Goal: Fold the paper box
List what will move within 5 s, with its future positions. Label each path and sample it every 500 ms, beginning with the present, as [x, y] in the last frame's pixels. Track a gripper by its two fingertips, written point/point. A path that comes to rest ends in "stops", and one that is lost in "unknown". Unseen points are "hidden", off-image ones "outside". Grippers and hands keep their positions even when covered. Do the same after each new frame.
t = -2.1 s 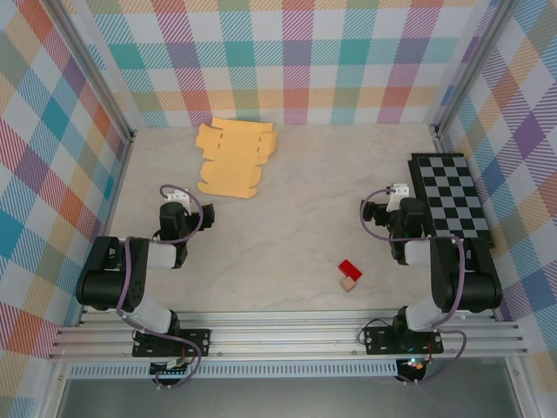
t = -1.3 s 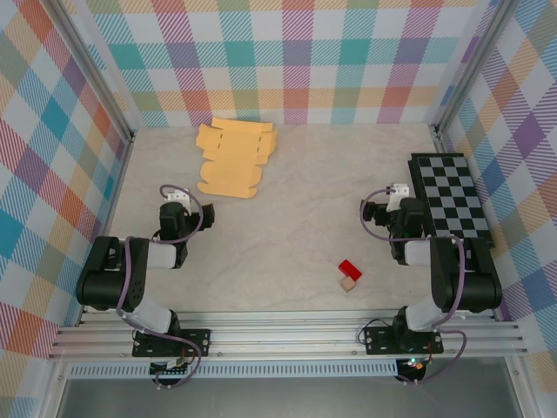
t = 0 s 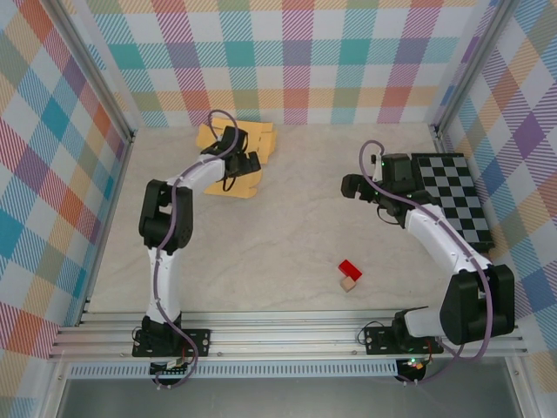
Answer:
yellow paper box: [234, 158] [238, 162] [244, 182] [250, 203] [252, 211] [269, 222] [291, 236] stops
robot's left gripper: [225, 172]/[251, 164] [232, 187]/[258, 181] [252, 239]/[282, 235] [193, 216]/[220, 200] [175, 223]/[198, 203] [183, 230]/[205, 210] [191, 227]/[215, 208] [194, 222]/[218, 205] [195, 227]/[220, 211] [197, 226]/[223, 211] [200, 227]/[226, 212]
robot's right gripper: [347, 183]/[376, 187] [342, 186]/[371, 190] [344, 191]/[373, 196] [301, 207]/[329, 203] [250, 203]/[276, 194] [269, 230]/[295, 219] [287, 236]/[307, 221] [299, 178]/[307, 169] [295, 194]/[301, 187] [300, 197]/[305, 190] [301, 199]/[306, 192]

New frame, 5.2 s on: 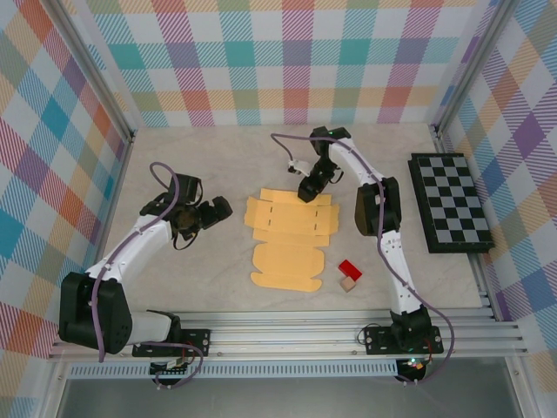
robot's left gripper: [200, 227]/[226, 212] [201, 228]/[227, 214] [218, 195]/[241, 188] [255, 154]/[273, 146] [274, 180]/[291, 171] [280, 180]/[297, 172] [292, 197]/[308, 190] [287, 196]/[306, 188] [246, 193]/[263, 185] [247, 216]/[264, 217] [261, 218]/[275, 221]
robot's right gripper: [302, 202]/[306, 196] [304, 200]/[304, 200] [314, 190]/[314, 190] [320, 205]/[320, 205] [320, 205]/[320, 205] [321, 207]/[321, 206] [319, 206]/[319, 206] [321, 207]/[321, 206] [323, 208]/[324, 208] stops

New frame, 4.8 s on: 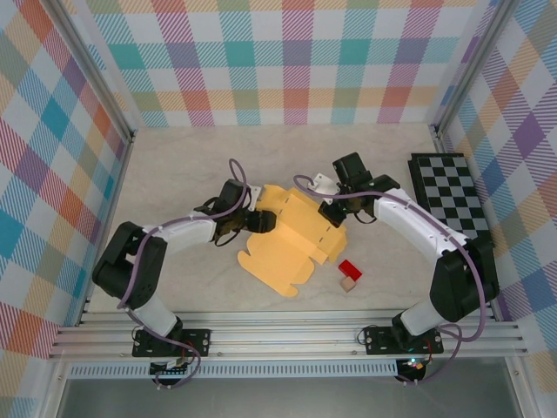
yellow paper box: [291, 239] [293, 239] [298, 242] [302, 246] [306, 248] [307, 244] [308, 239] [311, 243] stops
robot's left gripper: [257, 216]/[274, 220] [271, 220]/[282, 223] [279, 225]/[289, 225] [265, 219]/[277, 217] [227, 205]/[239, 203] [234, 210]/[244, 210] [250, 212]/[259, 216] [265, 221]/[272, 226] [269, 225]/[278, 231] [275, 225]/[285, 231] [277, 222]/[289, 227]
robot's right gripper: [322, 210]/[322, 210] [322, 211]/[322, 211] [323, 212]/[323, 212] [327, 213]/[327, 213] [324, 207]/[324, 207] [319, 198]/[319, 198] [317, 203]/[317, 203] [318, 208]/[318, 208] stops

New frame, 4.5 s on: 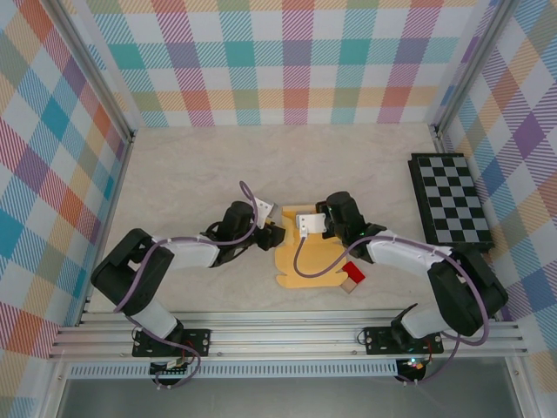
robot's left gripper: [275, 225]/[285, 230] [277, 222]/[289, 227] [268, 225]/[285, 228] [274, 228]/[291, 232] [274, 226]/[291, 231] [271, 227]/[288, 232] [267, 223]/[284, 232] [244, 225]/[261, 231] [259, 218]/[274, 227] [270, 215]/[283, 224] [271, 215]/[287, 222]

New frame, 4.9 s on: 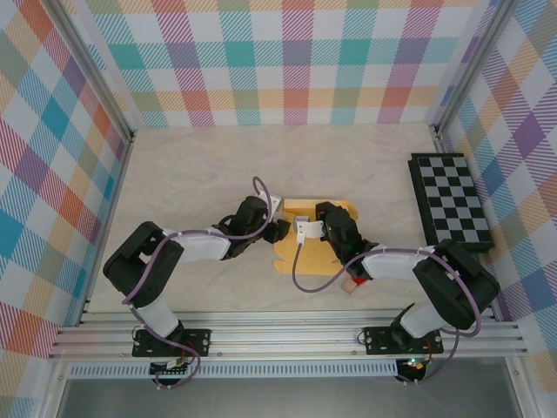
yellow paper box: [311, 236] [310, 236] [309, 237] [303, 236] [298, 236] [297, 237] [297, 237] [294, 234] [291, 233] [288, 231] [286, 229]
robot's left gripper: [271, 215]/[287, 223] [275, 215]/[292, 220] [280, 210]/[295, 215] [280, 210]/[282, 210] [277, 210]/[279, 210] [276, 210]/[277, 211] [262, 219]/[273, 224] [269, 210]/[275, 211] [269, 206]/[275, 207] [260, 204]/[272, 206] [268, 198]/[269, 199]
robot's right gripper: [319, 205]/[319, 205] [319, 205]/[319, 205] [318, 207]/[318, 207] [318, 213]/[318, 207] [325, 188]/[337, 176] [310, 206]/[321, 199] [310, 205]/[320, 199] [308, 207]/[317, 202] stops

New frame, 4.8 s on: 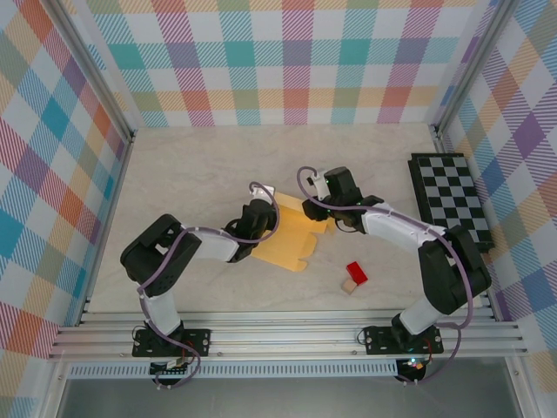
yellow paper box: [286, 229] [284, 228] [283, 227] [281, 225] [279, 223] [280, 223] [280, 224] [278, 225] stops
robot's left gripper: [267, 201]/[268, 202] [268, 197]/[270, 197] [250, 201]/[262, 204] [257, 202]/[267, 206] [272, 197]/[273, 197] [272, 197]/[273, 197] [262, 203]/[263, 203] [256, 205]/[257, 205] [254, 206]/[254, 206] [252, 207]/[253, 207] [249, 208]/[250, 208]
robot's right gripper: [307, 206]/[315, 202] [306, 204]/[314, 201] [304, 206]/[312, 203] [303, 206]/[312, 203] [300, 207]/[308, 204] [301, 205]/[310, 203] [307, 198]/[320, 196] [298, 199]/[311, 202] [294, 203]/[297, 205] [298, 204]/[306, 208] [305, 214]/[311, 216]

